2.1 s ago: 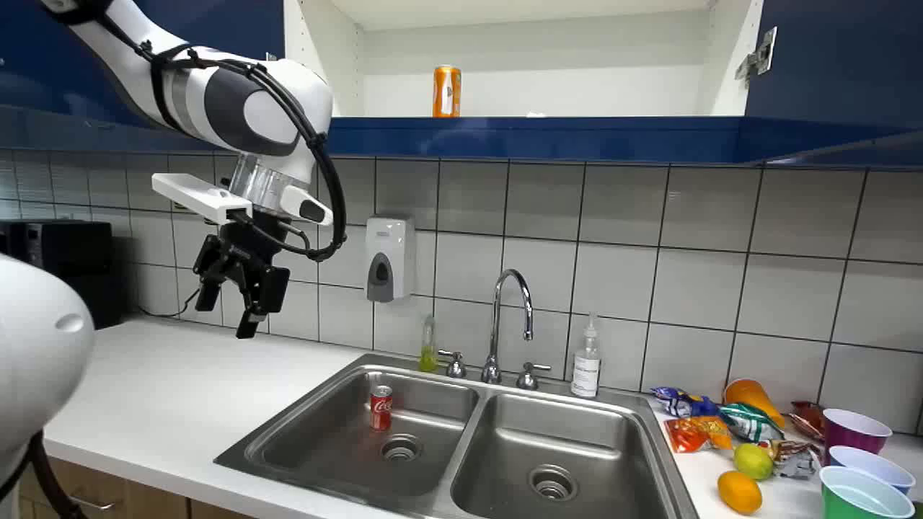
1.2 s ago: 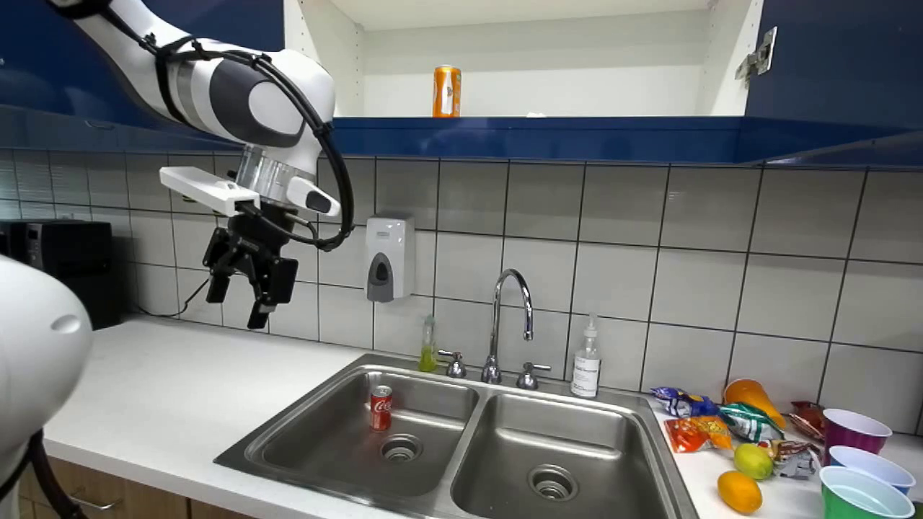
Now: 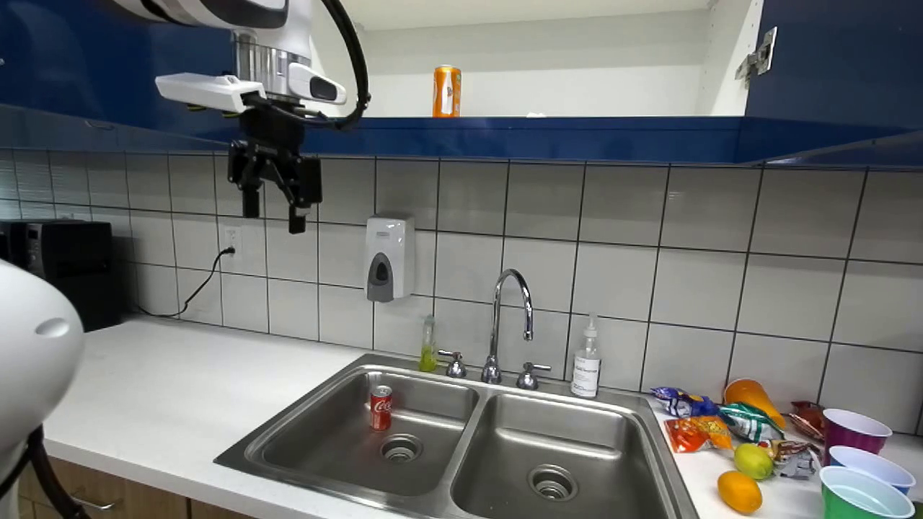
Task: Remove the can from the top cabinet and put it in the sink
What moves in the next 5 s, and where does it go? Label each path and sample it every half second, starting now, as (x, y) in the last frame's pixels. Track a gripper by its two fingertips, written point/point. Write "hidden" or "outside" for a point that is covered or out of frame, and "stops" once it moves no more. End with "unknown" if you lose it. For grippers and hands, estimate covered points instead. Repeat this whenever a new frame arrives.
gripper: (299, 233)/(254, 219) (312, 189)/(269, 177) (345, 152)/(303, 142) (377, 118)/(334, 115) (405, 103)/(363, 103) (426, 95)/(385, 96) (434, 80)/(393, 82) (444, 71)/(405, 73) (450, 77)/(412, 78) (455, 83)/(419, 84) (458, 85)/(422, 86)

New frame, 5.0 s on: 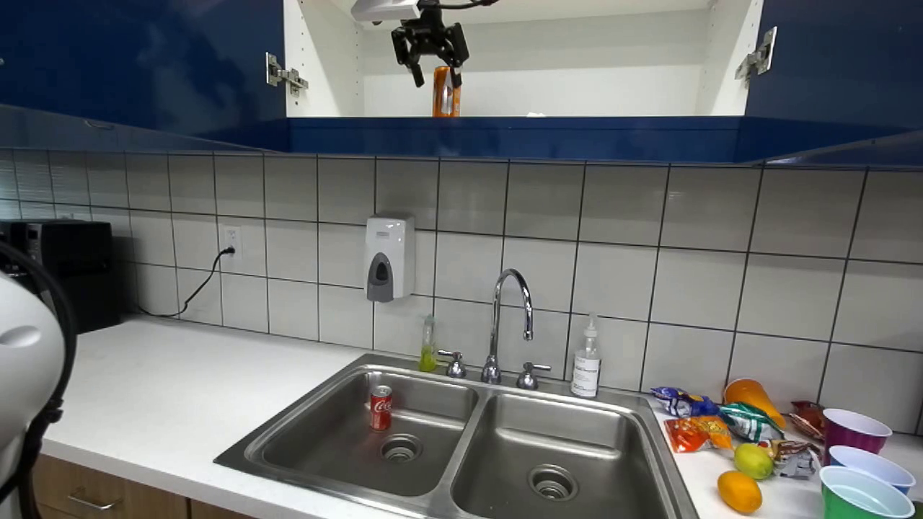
orange soda can: (447, 92) (447, 92) (447, 92) (447, 92) (446, 92) (445, 92) (444, 92) (438, 90) (428, 82) (416, 69) (401, 59)
gripper: (458, 85)/(422, 86) (460, 91)/(425, 92) (463, 96)/(428, 96) (464, 97)/(429, 97) (464, 95)/(429, 95) (459, 99)/(434, 99) (458, 100)/(435, 99) (453, 98)/(430, 98) (444, 82)/(420, 81) (434, 69)/(410, 69) (417, 62)/(392, 62)

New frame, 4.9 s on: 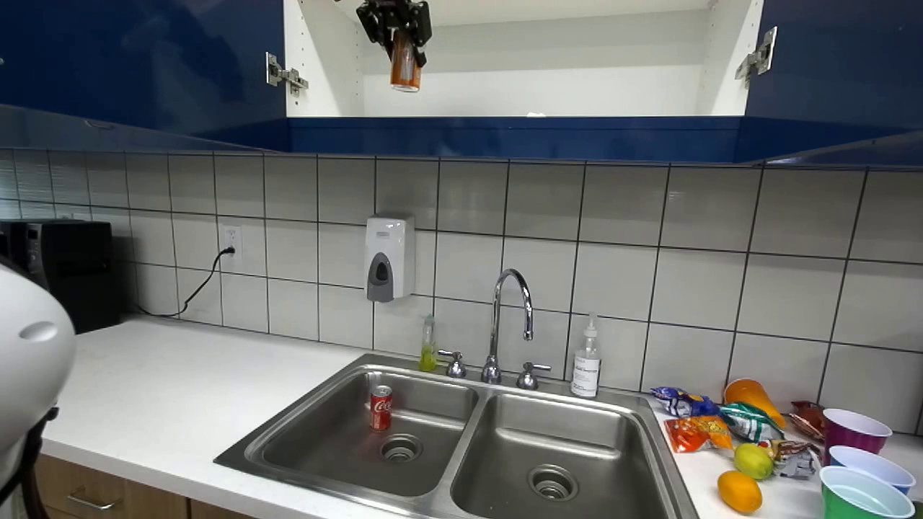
orange soda can: (407, 61) (386, 65) (364, 91) (339, 119) (316, 148) (308, 169) (310, 191) (312, 213) (314, 235) (321, 242) (323, 245)
gripper: (422, 64)/(398, 64) (403, 67)/(377, 67) (384, 94)/(357, 93) (359, 123)/(332, 120) (340, 153)/(312, 149) (332, 174)/(303, 170) (332, 190)/(302, 187) (337, 217)/(305, 213) (339, 242)/(306, 238) (344, 249)/(311, 245) (344, 253)/(312, 249)

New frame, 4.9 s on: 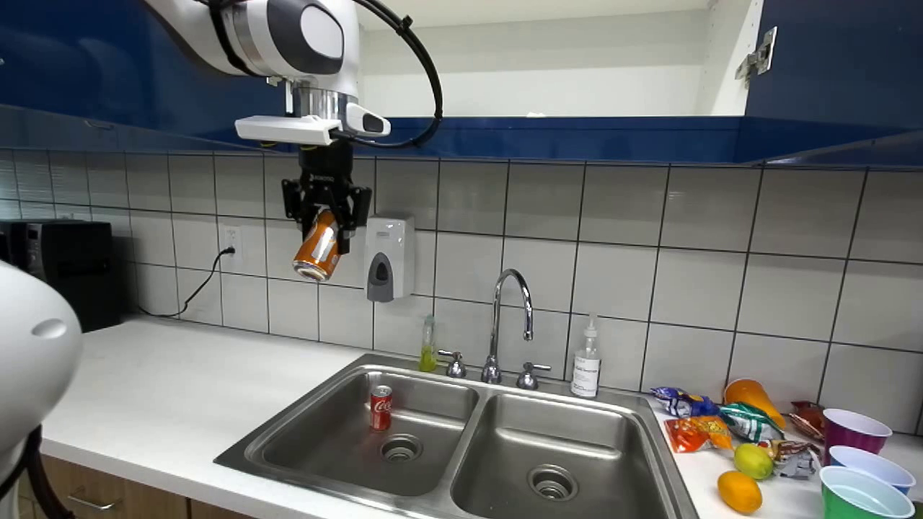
orange soda can: (323, 245) (323, 245) (323, 246) (325, 257) (336, 287) (347, 316) (350, 349) (352, 386) (358, 410) (368, 423) (377, 433)
gripper: (344, 253)/(312, 249) (344, 253)/(312, 249) (344, 253)/(312, 249) (346, 265)/(314, 260) (361, 289)/(330, 286) (368, 322)/(338, 318) (369, 353)/(339, 349) (369, 389)/(339, 386) (376, 420)/(346, 417) (385, 431)/(356, 429) (392, 429)/(365, 427)

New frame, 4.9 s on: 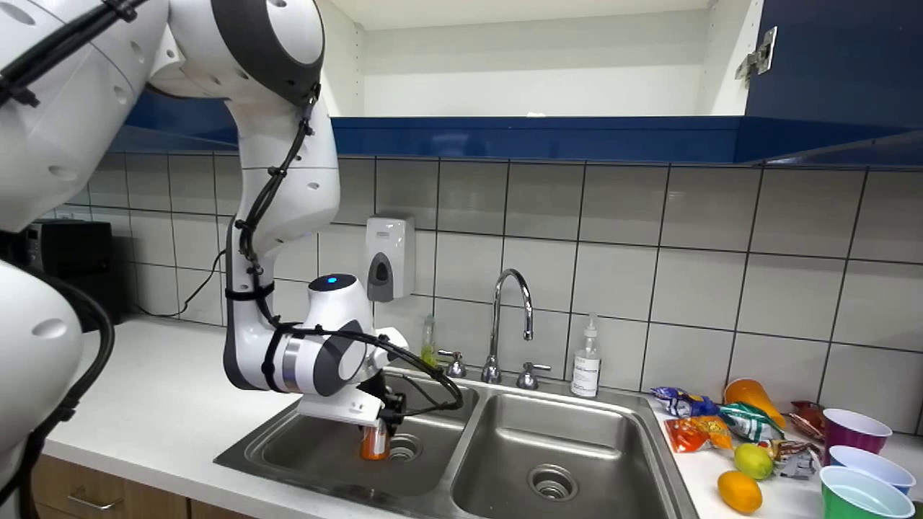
orange soda can: (376, 434) (384, 428) (391, 422) (399, 426) (399, 439) (398, 454) stops
gripper: (391, 430)/(364, 428) (401, 417)/(375, 415) (406, 417)/(381, 414) (413, 424)/(389, 421) (415, 436)/(391, 432) (413, 453)/(389, 449) stops

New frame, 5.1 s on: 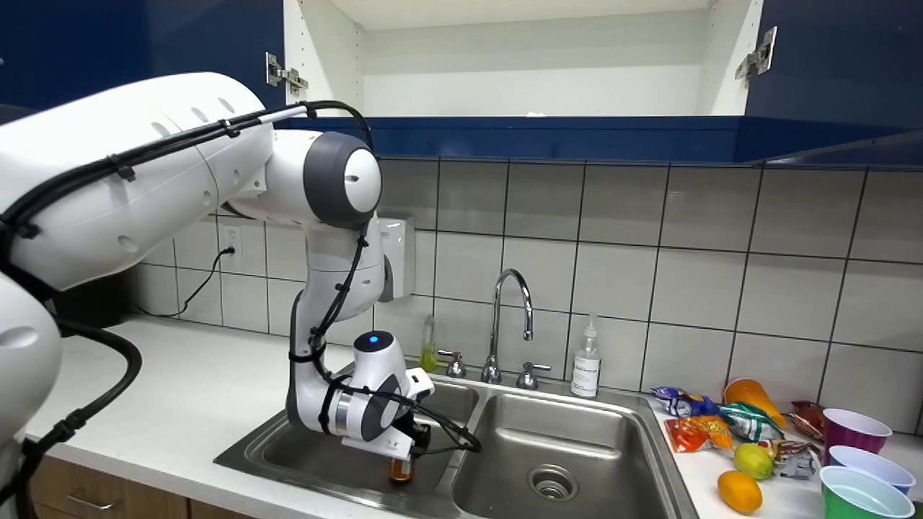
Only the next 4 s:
gripper: (417, 453)/(391, 449) (420, 452)/(385, 447) (421, 442)/(385, 437) (420, 429)/(384, 425) (405, 423)/(366, 418) (382, 421)/(342, 413) (370, 414)/(328, 405) (351, 408)/(306, 399) (331, 414)/(283, 405)

